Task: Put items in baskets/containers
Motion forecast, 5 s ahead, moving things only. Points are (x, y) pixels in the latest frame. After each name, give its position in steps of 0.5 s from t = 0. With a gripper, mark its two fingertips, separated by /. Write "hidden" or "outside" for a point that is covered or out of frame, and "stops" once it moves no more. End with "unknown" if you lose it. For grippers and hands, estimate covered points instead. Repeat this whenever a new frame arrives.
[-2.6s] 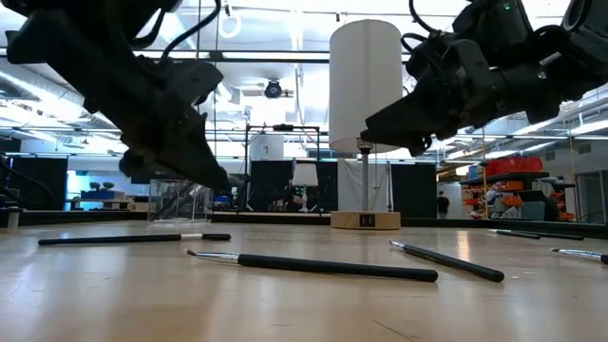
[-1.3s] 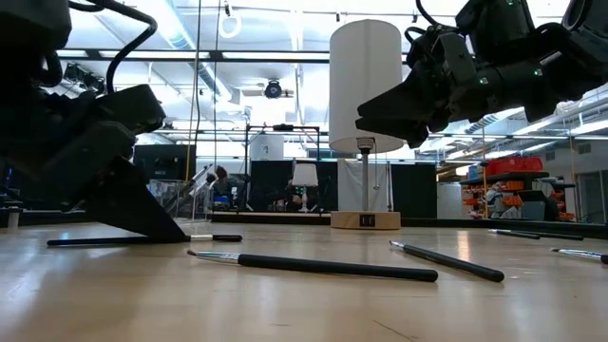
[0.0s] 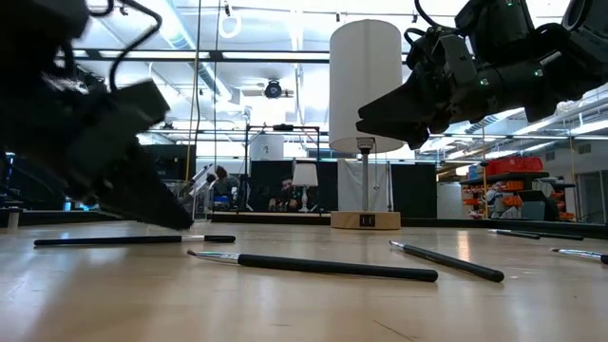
black brow comb brush: (135, 240) (138, 240) (136, 241) (132, 241) (128, 241) (126, 242) (126, 242) (128, 242) (128, 242) (124, 242) (108, 243)
robot's left gripper: (182, 228)/(189, 227) (178, 264)/(179, 265) (185, 234)/(186, 234) (188, 216)/(189, 216) (150, 246)/(149, 249) (150, 265)/(150, 266) (164, 233)/(164, 233) (173, 225)/(176, 224) (171, 266)/(173, 267) (169, 258)/(170, 258) (187, 220)/(187, 220)
robot's right gripper: (359, 114)/(356, 127) (358, 114)/(356, 126) (360, 120)/(358, 132) (363, 127)/(360, 138) (362, 123)/(359, 135) stops

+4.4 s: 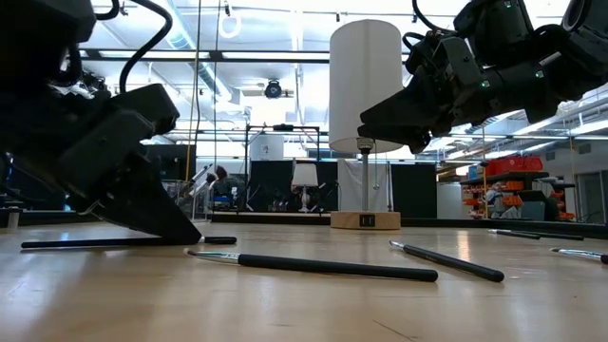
black brow comb brush: (128, 242) (108, 243) (108, 243) (108, 243) (108, 243) (107, 243) (113, 235) (135, 192) (193, 147) (243, 115) (263, 127)
robot's left gripper: (170, 265)/(170, 266) (186, 221)/(186, 221) (185, 211)/(187, 208) (156, 248)/(155, 250) (158, 263)/(160, 268) (159, 264)/(159, 265) (163, 264)/(163, 264) (201, 188)/(202, 188) (255, 129)/(256, 128) (293, 100)/(293, 98) (294, 99)/(294, 97)
robot's right gripper: (361, 119)/(358, 132) (361, 121)/(358, 133) (361, 121)/(358, 133) (361, 121)/(358, 133) (361, 121)/(358, 133) (361, 120)/(358, 133) (361, 119)/(358, 132) (361, 119)/(358, 132) (373, 129)/(363, 141) (338, 108)/(324, 98) (323, 105)/(318, 101)

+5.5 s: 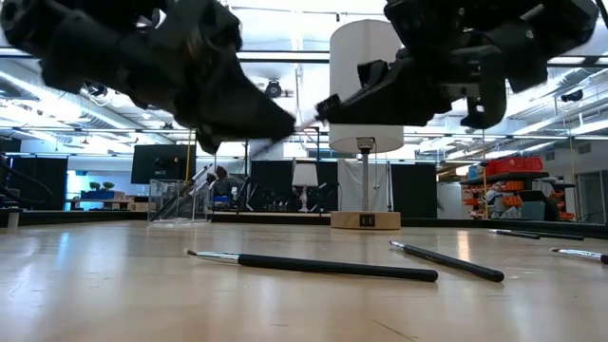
black brow comb brush: (283, 139) (273, 164) (268, 160) (262, 156) (245, 164) (222, 116) (201, 116) (209, 147) (207, 170) (198, 182) (192, 190)
robot's left gripper: (290, 136)/(293, 127) (302, 136)/(304, 134) (301, 136)/(302, 135) (299, 138)/(301, 138) (283, 151)/(284, 151) (229, 105)/(230, 105) (216, 103)/(217, 103) (221, 133)/(222, 133) (223, 158)/(224, 158) (218, 170)/(218, 169) (210, 175)/(215, 175)
robot's right gripper: (333, 120)/(333, 120) (329, 127)/(328, 127) (325, 123)/(325, 123) (322, 119)/(322, 119) (334, 126)/(330, 127) (359, 147)/(353, 152) (353, 111)/(349, 119) stops

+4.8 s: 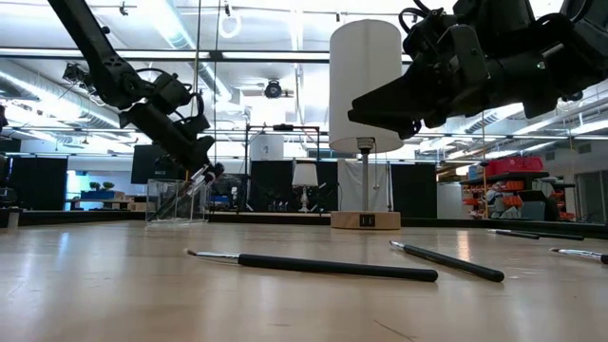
thin black makeup brush: hidden hidden hidden hidden hidden (8, 248) (98, 243) (166, 239) stops
robot's left gripper: (212, 176)/(215, 176) (209, 137)/(216, 136) (221, 95)/(224, 92) (68, 83)/(74, 71) outside outside (136, 237)/(136, 237) (191, 234)/(191, 234) (198, 199)/(205, 203) (189, 234)/(194, 236) (167, 266)/(167, 266)
robot's right gripper: (353, 107)/(349, 116) (354, 110)/(350, 120) (355, 115)/(351, 127) (352, 120)/(349, 126) (350, 122)/(347, 128) (350, 124)/(347, 129) (350, 124)/(347, 130) (350, 124)/(347, 131) (349, 121)/(347, 129) (346, 113)/(344, 121) (344, 105)/(343, 114)

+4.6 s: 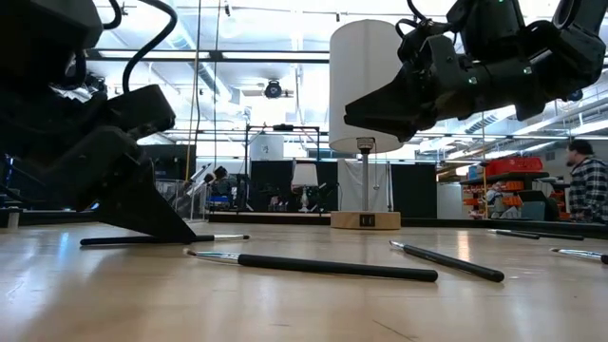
thin black makeup brush: (164, 239) (170, 238) (174, 238) (229, 176) (270, 113) (273, 111) (305, 129) (304, 152) (305, 141) (211, 114) (182, 151)
robot's left gripper: (186, 240)/(188, 244) (167, 266)/(167, 267) (195, 240)/(195, 239) (248, 165)/(248, 164) (289, 98)/(290, 97) (291, 97)/(292, 96) (302, 138)/(313, 128) (330, 146)/(338, 145) (320, 153)/(321, 153) (231, 108)/(232, 108) (197, 144)/(197, 144)
robot's right gripper: (345, 111)/(344, 120) (344, 105)/(343, 114) (348, 112)/(345, 121) (365, 168)/(360, 176) (295, 87)/(295, 103) (295, 81)/(295, 82) (311, 103)/(310, 104) (312, 118)/(312, 119) (329, 119)/(329, 124) (354, 116)/(355, 124) (351, 100)/(352, 111)

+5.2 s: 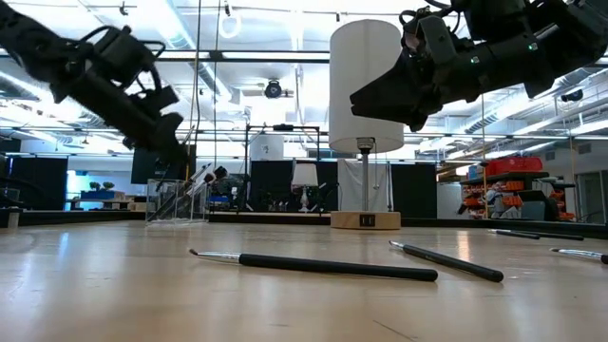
thin black makeup brush: (170, 165) (173, 178) (175, 188) stops
makeup brush with silver ferrule: (587, 255) (587, 255) (587, 255) (587, 255) (587, 255) (587, 255) (592, 254) (598, 254) stops
robot's left gripper: (188, 161)/(189, 161) (179, 174)/(182, 174) (197, 131)/(201, 131) (229, 110)/(230, 108) (253, 154)/(254, 154) (252, 182)/(253, 183) (252, 181)/(253, 182) (254, 180)/(255, 181) stops
robot's right gripper: (351, 100)/(352, 110) (350, 100)/(352, 110) (393, 139)/(393, 147) (485, 191)/(480, 201) outside outside outside outside outside outside outside

